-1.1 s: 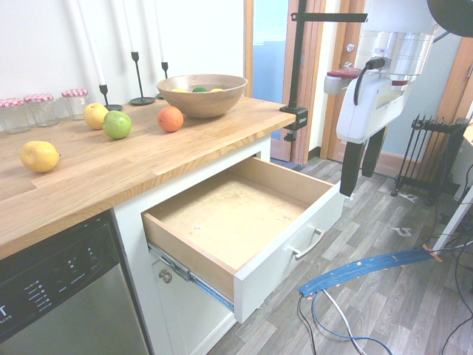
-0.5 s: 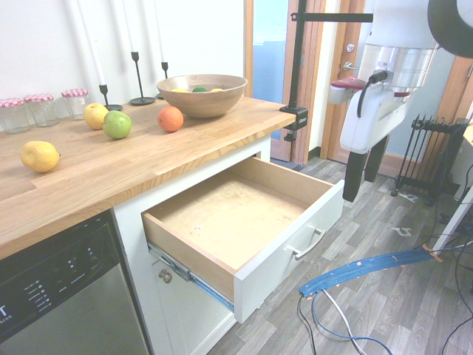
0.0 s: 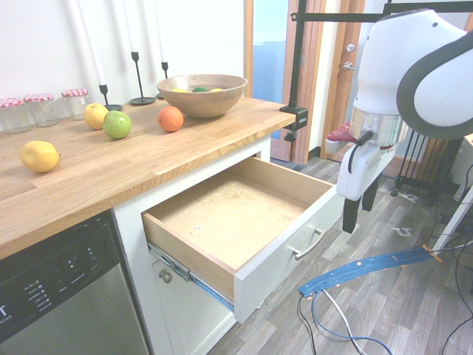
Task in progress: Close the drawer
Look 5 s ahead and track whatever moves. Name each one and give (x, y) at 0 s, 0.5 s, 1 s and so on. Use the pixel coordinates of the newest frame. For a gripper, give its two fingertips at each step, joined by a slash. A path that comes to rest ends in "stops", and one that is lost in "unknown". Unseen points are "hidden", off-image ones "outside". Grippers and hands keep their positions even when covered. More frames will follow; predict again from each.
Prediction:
white wooden drawer with metal handle: (242, 223) (242, 223) (242, 223) (242, 223) (242, 223) (241, 223) (235, 220) (225, 216) (214, 210) (205, 205) (200, 202)
white robot gripper with black fingers: (347, 231)/(367, 210) (346, 262)/(364, 239) (336, 280)/(353, 257) (337, 281)/(349, 266) (338, 276)/(344, 269) (330, 269)/(333, 267) (303, 261)/(307, 260) (285, 248)/(289, 247) (262, 237)/(265, 235) (245, 221)/(248, 220) (231, 218)/(235, 216)

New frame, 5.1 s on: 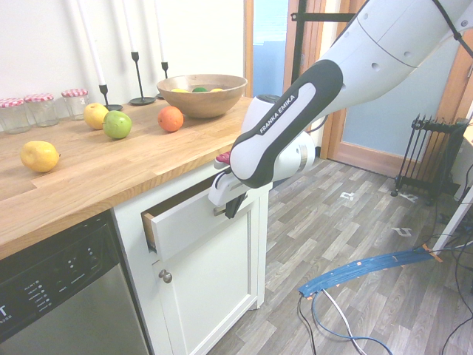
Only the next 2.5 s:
white robot gripper with black fingers: (228, 217)/(232, 216) (224, 214)/(228, 213) (220, 211)/(223, 209) (238, 202)/(241, 201) (290, 187)/(293, 185) (321, 177)/(324, 176)

